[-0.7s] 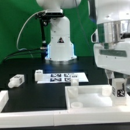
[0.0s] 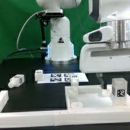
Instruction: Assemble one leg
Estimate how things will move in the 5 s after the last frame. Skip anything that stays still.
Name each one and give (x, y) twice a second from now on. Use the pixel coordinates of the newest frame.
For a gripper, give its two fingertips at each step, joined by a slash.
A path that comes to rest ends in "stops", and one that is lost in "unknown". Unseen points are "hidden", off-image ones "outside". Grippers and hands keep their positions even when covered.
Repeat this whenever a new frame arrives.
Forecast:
gripper: (108, 87)/outside (111, 89)/(129, 88) (113, 89)/(124, 90) (113, 87)/(119, 90) (116, 87)/(117, 90) (119, 85)/outside (113, 87)/outside (115, 88)/outside (116, 88)/(126, 90) (119, 88)/(124, 91) (122, 88)/(122, 91)

